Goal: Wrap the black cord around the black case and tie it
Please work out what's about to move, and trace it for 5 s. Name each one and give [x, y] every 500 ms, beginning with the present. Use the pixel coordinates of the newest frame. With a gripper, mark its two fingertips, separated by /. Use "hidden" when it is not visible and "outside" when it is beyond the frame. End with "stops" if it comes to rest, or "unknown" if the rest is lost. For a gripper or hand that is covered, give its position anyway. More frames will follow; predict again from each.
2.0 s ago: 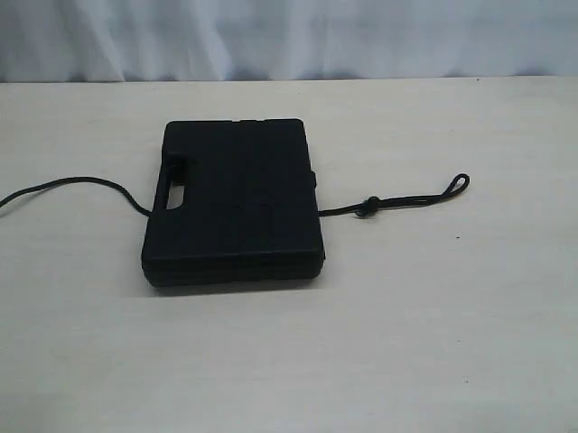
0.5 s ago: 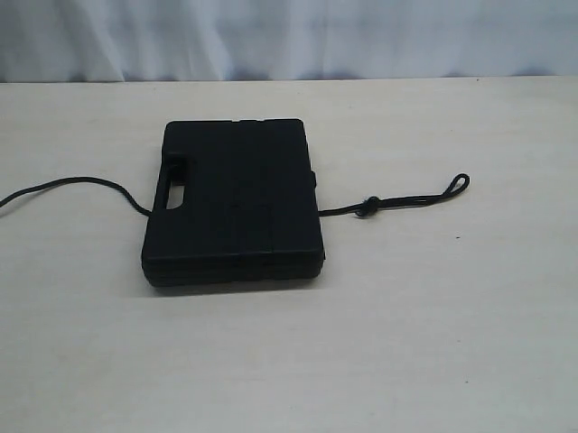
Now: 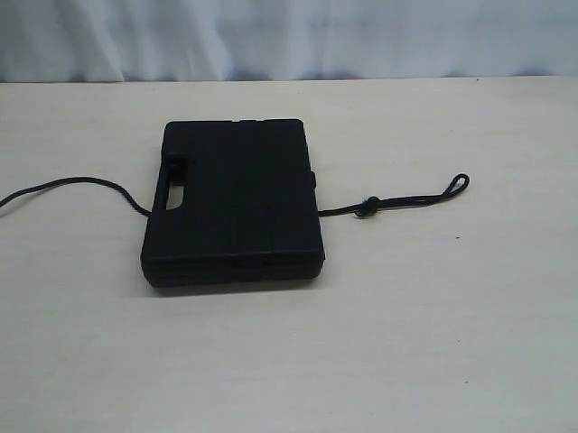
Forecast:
black plastic case: [234, 202] [234, 202] [234, 202] [234, 202] [234, 202] [234, 202] [234, 202] [242, 204] [263, 193] [289, 185] [294, 184]
black cord: [235, 206] [235, 206] [235, 206] [235, 206] [235, 206] [235, 206] [235, 206] [236, 210] [238, 214] [240, 218] [240, 218]
robot's left gripper: outside [31, 176]/[31, 176] [70, 149]/[70, 149] [67, 179]/[67, 180] [126, 192]/[130, 192] [147, 187]/[179, 182] [156, 193]/[183, 187] [165, 167]/[179, 162] [201, 134]/[215, 122] [247, 123]/[261, 109] [253, 119]/[265, 104]
robot's right gripper: outside [417, 85]/[418, 86] [511, 30]/[515, 29] outside [411, 203]/[414, 202] [369, 219]/[371, 216] [368, 218]/[371, 215] [375, 206]/[377, 204] [431, 164]/[435, 161] [321, 267]/[361, 213] [235, 263]/[286, 176]

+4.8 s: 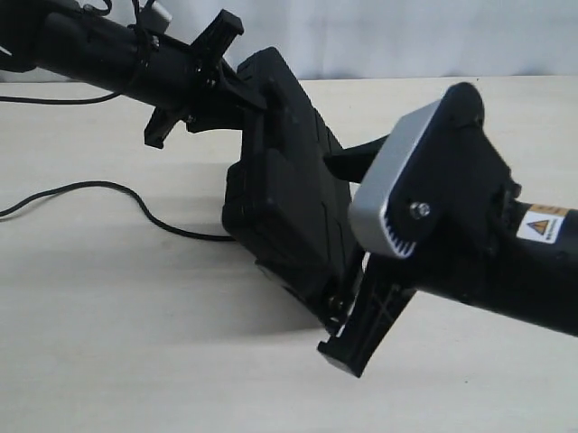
black plastic case: [294, 184] [295, 183] [295, 183] [294, 182] [294, 182] [294, 182] [294, 181] [295, 179] [302, 168] [299, 154] [297, 142]
robot's left gripper: [252, 120]/[265, 105] [253, 119]/[266, 104] [254, 119]/[267, 104] [253, 117]/[266, 102] [253, 117]/[266, 102] [253, 117]/[266, 102] [253, 117]/[266, 102] [251, 119]/[270, 96] [175, 40]/[199, 26] [151, 83]/[177, 104] [194, 207]/[225, 232]
robot's right gripper: [258, 266]/[319, 172] [236, 224]/[287, 139] [317, 164]/[351, 88] [313, 230]/[363, 172] [205, 241]/[261, 177] [203, 209]/[293, 164] [223, 219]/[299, 177] [223, 193]/[287, 167] [243, 165]/[311, 159] [276, 122]/[333, 130] [275, 107]/[331, 121]

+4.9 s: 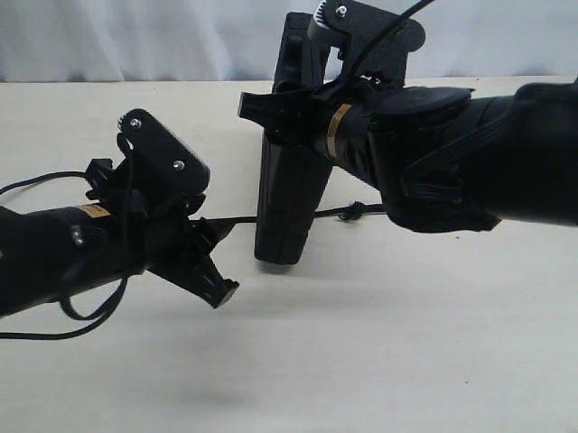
black plastic case: [296, 142] [298, 141] [299, 140] [301, 140] [305, 137] [307, 135] stops
robot's left gripper: [200, 201]/[229, 229] [193, 210]/[228, 240] [209, 181]/[263, 230] [266, 188]/[313, 241] [278, 171]/[328, 215] [278, 166]/[324, 208] [273, 164]/[318, 199] [271, 164]/[315, 197] stops
robot's right gripper: [275, 106]/[331, 120] [275, 107]/[330, 122] [276, 111]/[330, 129] [278, 114]/[331, 135] [284, 116]/[335, 140] [289, 119]/[339, 145] [285, 84]/[357, 121] [439, 94]/[507, 130] [394, 186]/[438, 229] [399, 192]/[409, 209] [406, 178]/[409, 181]

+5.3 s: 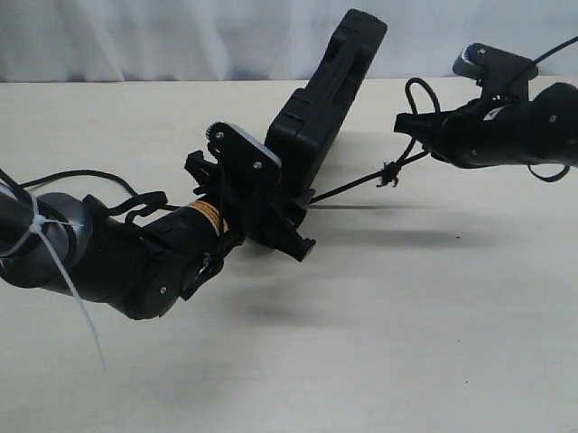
black plastic case: [311, 132] [315, 132] [323, 136] [321, 140] [329, 148] [325, 150] [323, 150] [322, 151] [322, 151] [320, 149] [320, 160]
robot's left gripper: [270, 171]/[312, 203] [271, 171]/[311, 203] [254, 163]/[289, 199] [252, 169]/[282, 208] [249, 186]/[283, 245] [210, 67]/[272, 119] [327, 103]/[373, 108] [338, 94]/[359, 95] [339, 89]/[358, 91] [348, 100]/[349, 100] [347, 94]/[349, 94]
robot's right gripper: [430, 143]/[433, 144] [436, 142]/[440, 142] [416, 114]/[420, 113] [372, 146]/[376, 146] [368, 134]/[372, 135] [370, 133]/[374, 134] [371, 133]/[374, 134] [373, 133]/[376, 134] [373, 133]/[376, 134] [376, 132]/[379, 133] [365, 123]/[421, 132]

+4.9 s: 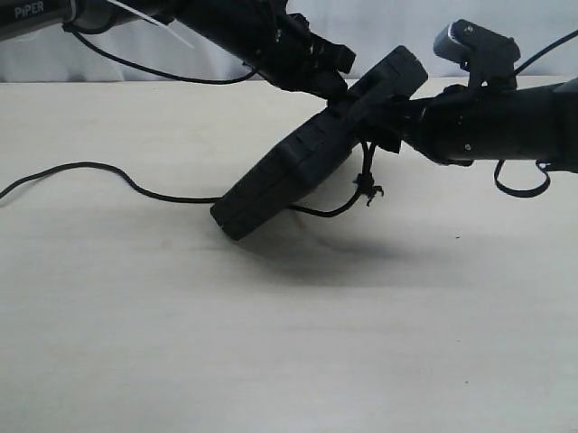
black plastic case: [315, 146] [337, 213] [341, 226] [341, 226] [341, 204] [332, 178] [330, 190] [314, 182] [322, 158] [329, 176] [331, 182]
black cord: [242, 192] [255, 199] [257, 200] [257, 200] [254, 197] [254, 192] [255, 192] [256, 187] [264, 181] [270, 184] [268, 184]
robot's left gripper: [346, 97]/[347, 97] [353, 91]/[353, 91] [341, 105]/[341, 105] [291, 124]/[292, 124] [229, 168]/[230, 168] [245, 206]/[245, 206] [182, 130]/[182, 130] [76, 134]/[76, 134] [55, 189]/[55, 189] [56, 198]/[57, 198] outside/[33, 192]
robot's right gripper: [360, 127]/[409, 140] [424, 95]/[484, 107] [413, 160]/[473, 153] [400, 216]/[435, 217] [413, 197]/[417, 198] [415, 89]/[418, 89] [413, 95]/[417, 95] [435, 47]/[439, 47] outside [499, 53]/[504, 52] [476, 63]/[480, 63]

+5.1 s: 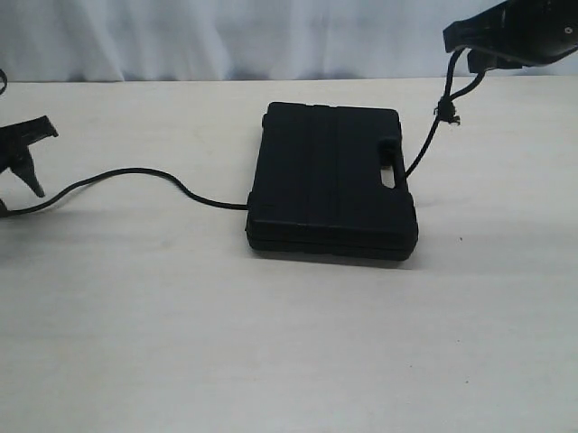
black cord: [267, 184] [267, 183] [266, 182] [274, 171] [316, 165] [319, 153] [314, 146] [320, 139] stops
robot's left gripper: [9, 213]/[45, 195] [56, 211]/[71, 177] [67, 205]/[72, 180] [105, 160]/[106, 159] [221, 178]/[221, 179] [222, 159]/[223, 160] [217, 132]/[217, 134] [224, 114]/[224, 116] [225, 116]/[225, 118] [225, 116]/[225, 118] [223, 112]/[224, 114]
robot's right gripper: [470, 64]/[474, 64] [463, 61]/[467, 61] [463, 53]/[468, 53] [461, 52]/[466, 52] [444, 51]/[448, 51] [436, 97]/[440, 97] [435, 104]/[439, 104] [444, 134]/[448, 134] [428, 134]/[432, 134] [441, 130]/[444, 131] [422, 146]/[425, 147]

